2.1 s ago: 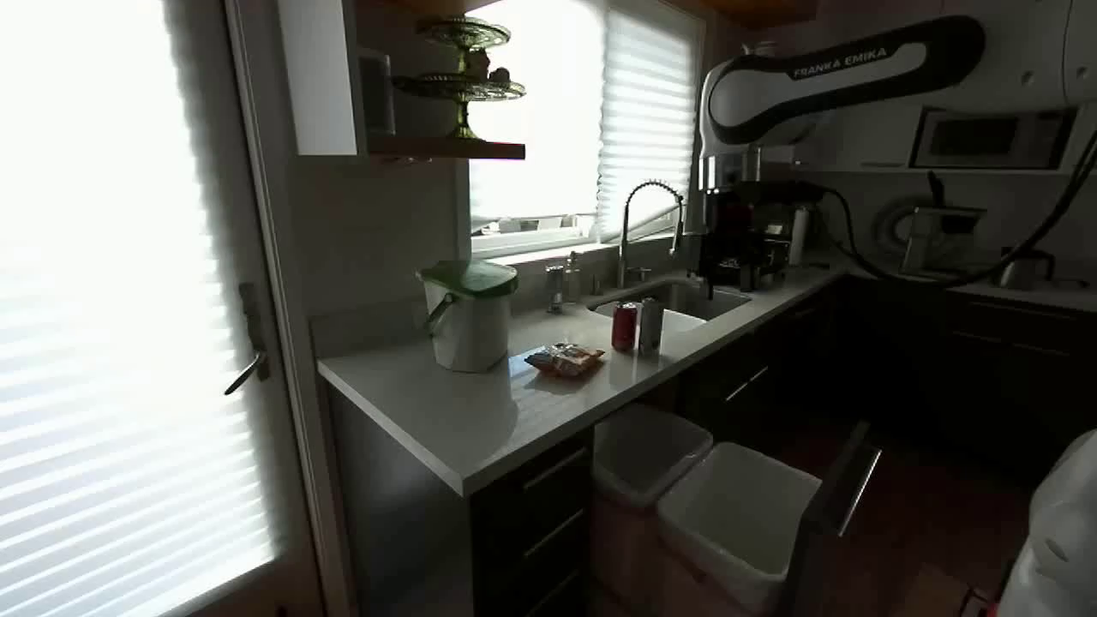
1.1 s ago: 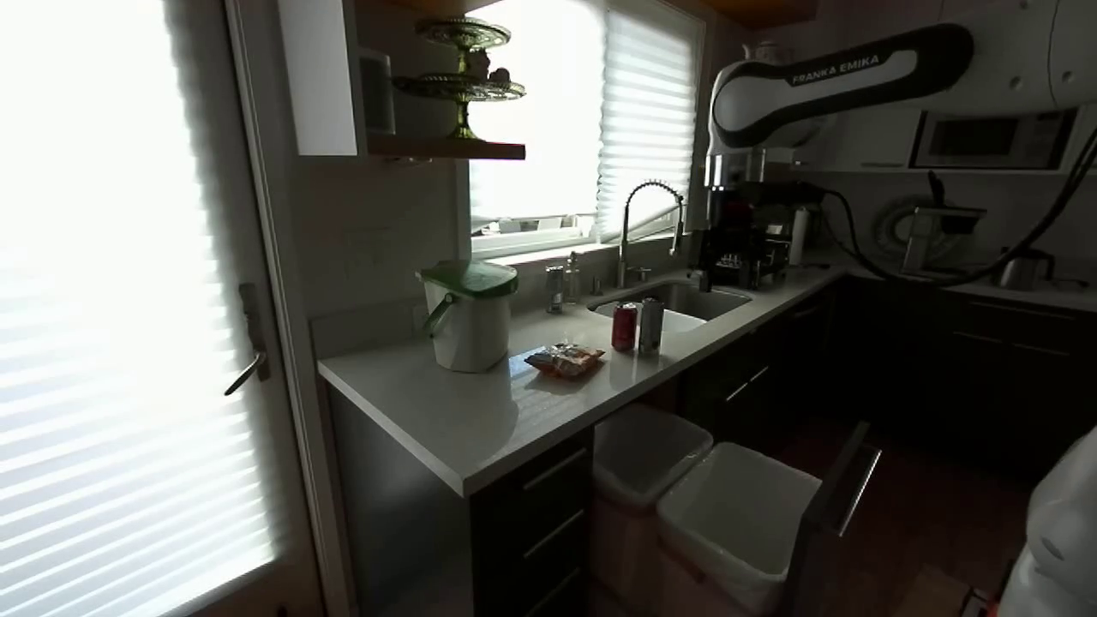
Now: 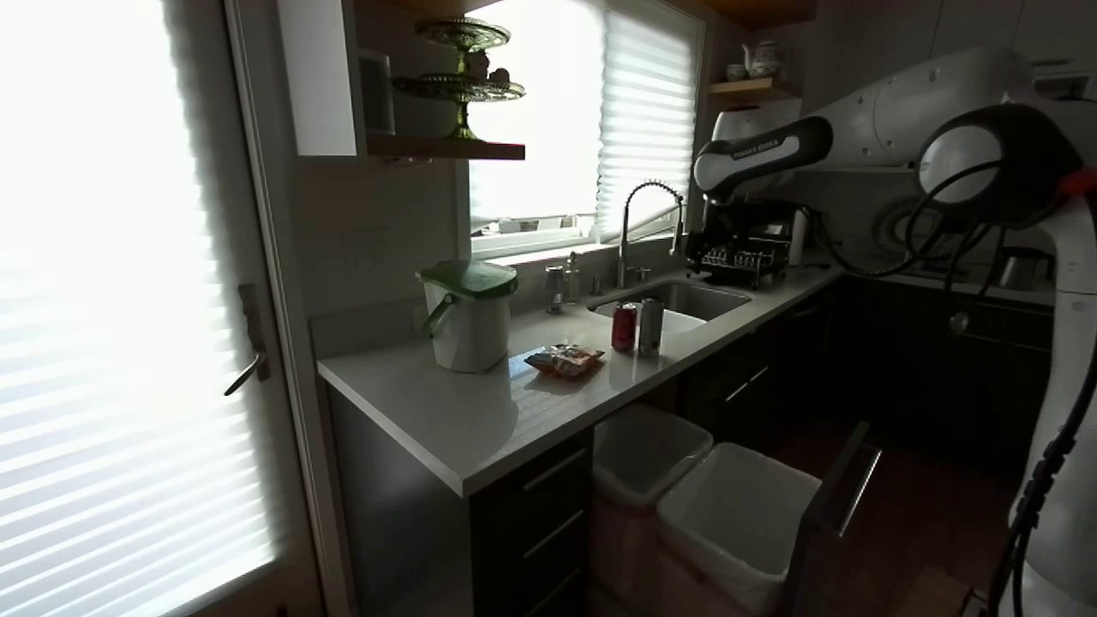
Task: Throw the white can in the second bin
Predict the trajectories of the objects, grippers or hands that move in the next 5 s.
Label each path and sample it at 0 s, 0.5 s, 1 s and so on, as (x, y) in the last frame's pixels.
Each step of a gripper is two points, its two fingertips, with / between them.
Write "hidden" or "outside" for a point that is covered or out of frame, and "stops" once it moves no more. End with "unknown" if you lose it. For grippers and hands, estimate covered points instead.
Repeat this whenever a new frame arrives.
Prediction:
gripper: (731, 264)/(699, 273) (709, 270)/(680, 278) (705, 271)/(675, 279) (686, 285)/(658, 291) (680, 292)/(649, 294) (675, 298)/(642, 294) (673, 303)/(640, 297) (672, 308)/(640, 302) (667, 308)/(645, 304) stops

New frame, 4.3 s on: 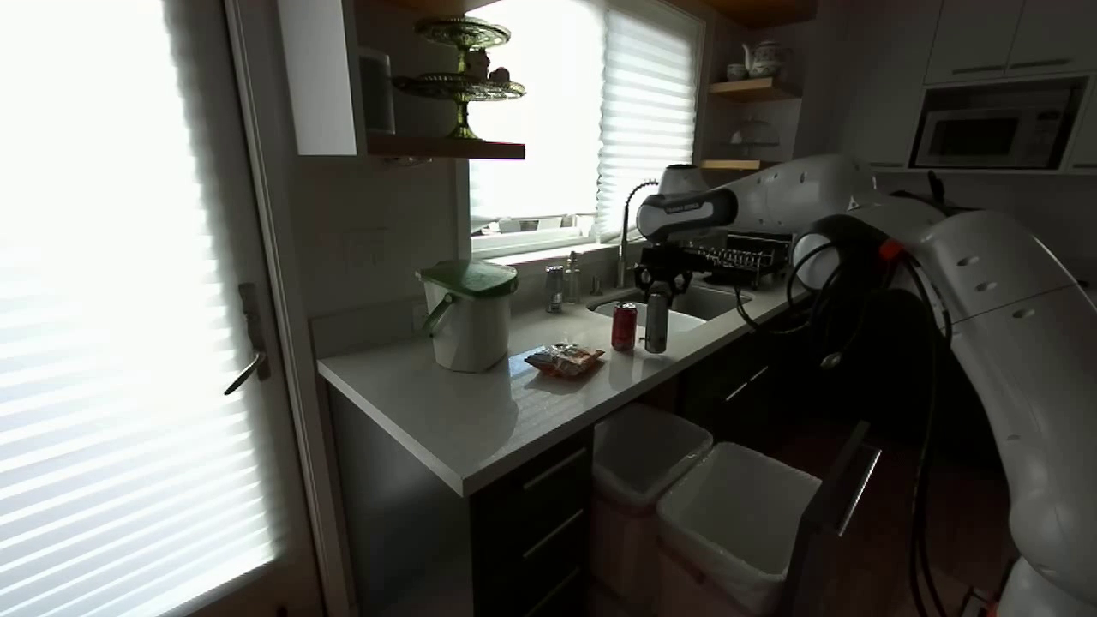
white can: (656, 322) (659, 326) (662, 329) (666, 333) (687, 339) (689, 360) (686, 379) (684, 395) (682, 401) (680, 416) (676, 416)
gripper: (670, 305)/(648, 303) (670, 302)/(648, 301) (676, 314)/(656, 317) (678, 318)/(661, 323) (700, 326)/(683, 331) (703, 340)/(689, 345) (704, 370)/(691, 376) (696, 384)/(683, 390) (695, 386)/(683, 392) (694, 402)/(683, 409) (689, 397)/(677, 406)

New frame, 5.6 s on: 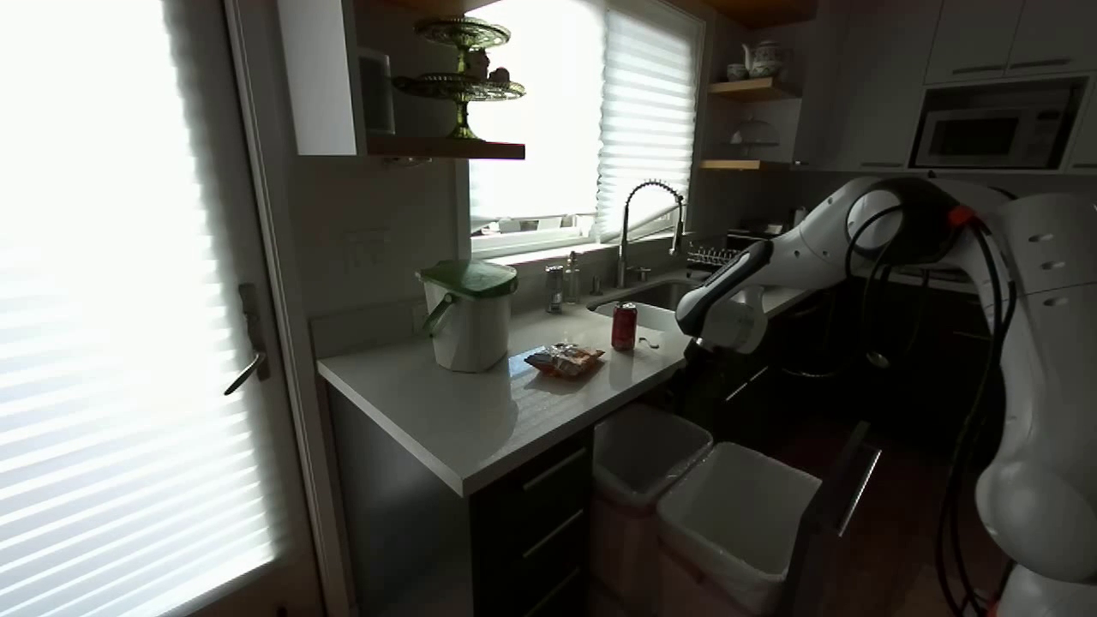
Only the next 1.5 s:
gripper: (684, 391)/(668, 402) (709, 386)/(695, 391) (737, 348)/(722, 352) (728, 298)/(707, 299)

